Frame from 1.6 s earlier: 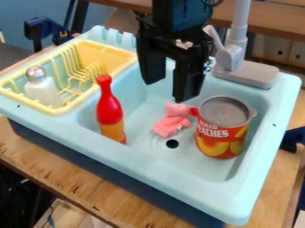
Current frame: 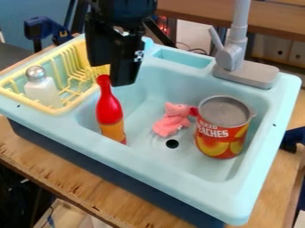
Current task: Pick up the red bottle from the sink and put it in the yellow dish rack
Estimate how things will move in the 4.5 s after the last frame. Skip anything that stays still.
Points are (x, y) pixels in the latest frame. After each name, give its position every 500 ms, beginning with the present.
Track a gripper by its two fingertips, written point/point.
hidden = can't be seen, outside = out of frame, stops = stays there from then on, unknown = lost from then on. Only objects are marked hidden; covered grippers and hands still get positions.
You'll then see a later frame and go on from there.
red bottle with orange label: (110, 113) (110, 113) (111, 113) (111, 99) (107, 47) (98, 37) (92, 43) (100, 53) (102, 56) (102, 56)
black robot gripper: (102, 64)/(122, 84) (97, 74)/(118, 92) (97, 81)/(112, 91) (96, 70)/(106, 74) (91, 16)/(102, 18) (82, 8)/(93, 11) (78, 15)/(89, 17) (86, 27)/(98, 28) (82, 31)/(104, 33) (82, 26)/(110, 33)

